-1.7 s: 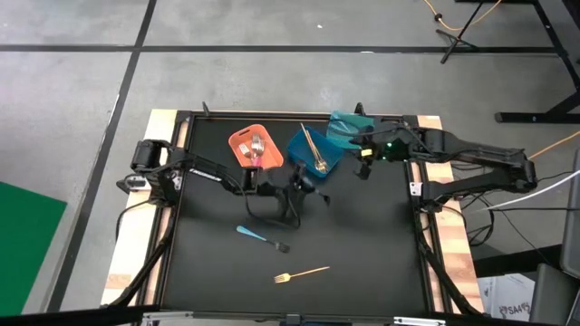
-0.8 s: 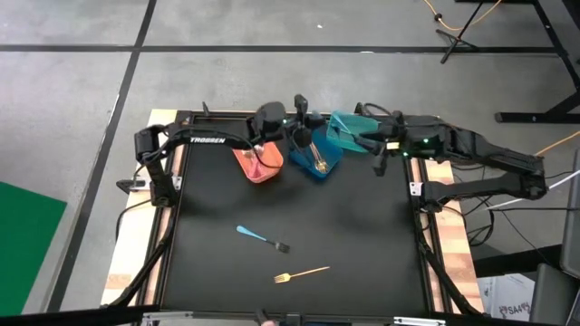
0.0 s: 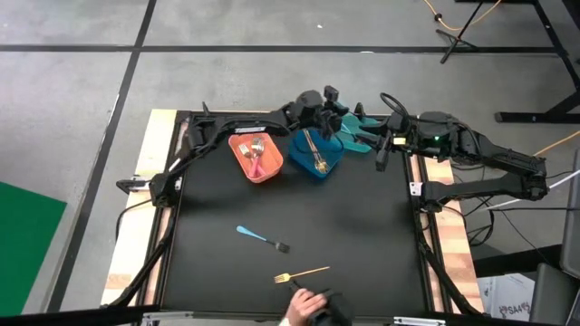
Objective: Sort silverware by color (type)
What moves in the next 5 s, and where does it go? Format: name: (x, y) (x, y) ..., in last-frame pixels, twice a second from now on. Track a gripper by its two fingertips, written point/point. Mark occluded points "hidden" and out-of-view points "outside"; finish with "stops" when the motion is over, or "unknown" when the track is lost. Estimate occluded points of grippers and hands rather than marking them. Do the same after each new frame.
blue-handled fork: (344, 113) (347, 124) stops
robot's left gripper: (349, 110)/(349, 110) (346, 121)/(346, 122) (346, 121)/(346, 123) (345, 120)/(345, 122) (344, 121)/(344, 123) (344, 121)/(344, 124) (344, 121)/(344, 124) (353, 125)/(352, 128) (346, 153)/(345, 157) (314, 184)/(313, 187) (282, 200)/(280, 203)

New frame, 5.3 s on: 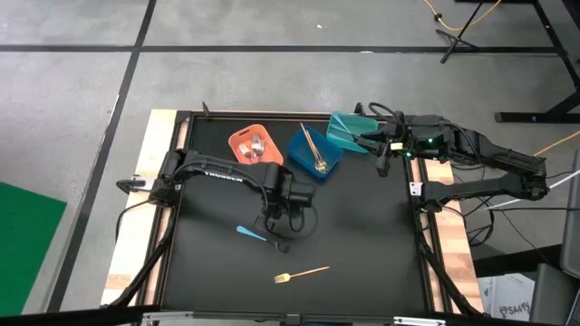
blue-handled fork: (263, 239) (263, 239) (263, 239) (263, 239) (263, 239) (263, 239) (267, 233) (287, 210) (304, 192) (318, 183) (323, 180)
robot's left gripper: (278, 209)/(276, 213) (276, 220)/(275, 224) (271, 238)/(269, 242) (269, 241)/(268, 244) (267, 238)/(266, 242) (268, 238)/(267, 241) (270, 235)/(270, 236) (293, 209)/(292, 209) (313, 194)/(313, 194) (323, 189)/(323, 189) (328, 185)/(328, 185)
robot's right gripper: (358, 143)/(361, 137) (359, 144)/(361, 138) (359, 144)/(362, 138) (359, 144)/(362, 138) (359, 144)/(362, 138) (359, 144)/(362, 138) (352, 146)/(355, 141) (340, 151)/(344, 146) (325, 159)/(328, 155) stops

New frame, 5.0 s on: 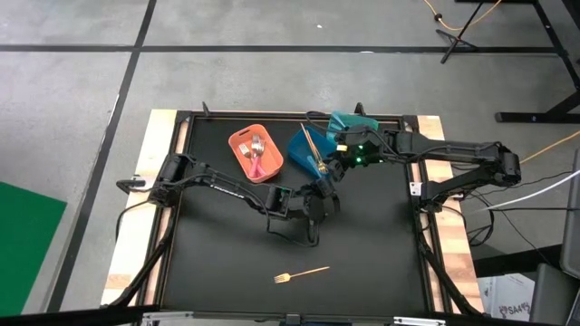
blue-handled fork: (323, 180) (329, 178) (330, 182) (332, 183) (336, 184) (337, 185) (338, 186) (340, 185) (341, 183) (345, 175) (356, 147)
robot's left gripper: (328, 185)/(328, 185) (334, 185)/(333, 185) (334, 189)/(334, 189) (336, 192)/(336, 192) (340, 191)/(340, 191) (341, 191)/(341, 191) (343, 192)/(342, 192) (343, 192)/(343, 192) (344, 191)/(342, 192) (341, 188)/(340, 190) (333, 184)/(332, 187)
robot's right gripper: (324, 161)/(327, 157) (328, 168)/(331, 164) (328, 171)/(331, 167) (328, 168)/(330, 164) (326, 168)/(328, 164) (326, 169)/(328, 166) (327, 172)/(329, 168) (326, 169)/(327, 169) (327, 168)/(327, 168) (329, 161)/(329, 161) (342, 126)/(342, 126)

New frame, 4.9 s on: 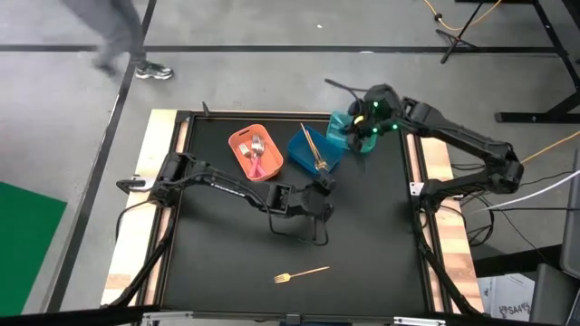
blue-handled fork: (357, 149) (353, 140) (350, 132) stops
robot's left gripper: (335, 184)/(334, 186) (333, 192)/(332, 195) (333, 190)/(332, 193) (333, 190)/(332, 193) (333, 190)/(332, 193) (333, 191)/(332, 194) (333, 192)/(332, 195) (320, 203)/(321, 210) (305, 238)/(304, 246) (304, 245)/(302, 254) (300, 254)/(298, 262)
robot's right gripper: (339, 133)/(339, 133) (343, 109)/(343, 109) (336, 117)/(336, 117) (337, 120)/(337, 120) (338, 120)/(339, 118) (337, 120)/(339, 118) (337, 120)/(339, 118) (340, 124)/(341, 121) (340, 135)/(341, 132) (333, 155)/(334, 151) (333, 162)/(334, 159)

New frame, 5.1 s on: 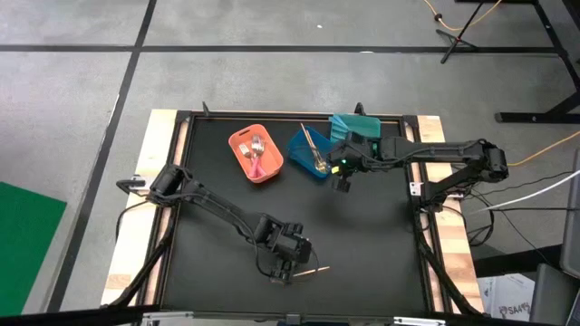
robot's left gripper: (299, 256)/(297, 264) (308, 268)/(306, 276) (308, 265)/(308, 274) (309, 263)/(308, 271) (307, 256)/(307, 264) (307, 256)/(307, 264) (306, 255)/(307, 263) (305, 256)/(306, 263) (308, 258)/(309, 266) (302, 271)/(302, 279) (299, 273)/(299, 282)
robot's right gripper: (332, 164)/(333, 161) (331, 182)/(333, 179) (333, 200)/(333, 196) (334, 205)/(334, 201) (333, 201)/(333, 197) (333, 201)/(333, 197) (333, 201)/(333, 197) (332, 201)/(333, 197) (332, 201)/(333, 197) (333, 210)/(334, 206) (328, 211)/(328, 207)

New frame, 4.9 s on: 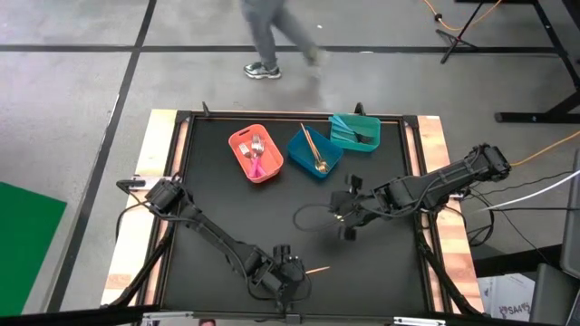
gold fork: (301, 273) (301, 273) (301, 273) (301, 273) (302, 273) (303, 270) (305, 266) (315, 249) (326, 210) (327, 159) (320, 140)
robot's left gripper: (299, 275)/(299, 284) (297, 271)/(298, 280) (296, 269)/(296, 278) (299, 268)/(300, 277) (298, 270)/(298, 277) (298, 273)/(298, 273) (301, 270)/(301, 271) (313, 255)/(313, 255) (329, 215)/(330, 216) (329, 161)/(329, 161) (319, 137)/(319, 137)
robot's right gripper: (330, 210)/(331, 206) (324, 211)/(324, 207) (323, 211)/(324, 207) (323, 211)/(324, 207) (323, 211)/(324, 207) (323, 211)/(324, 207) (330, 210)/(331, 206) (342, 198)/(343, 194) (355, 184)/(356, 180) (361, 171)/(363, 167) (361, 170)/(363, 166)

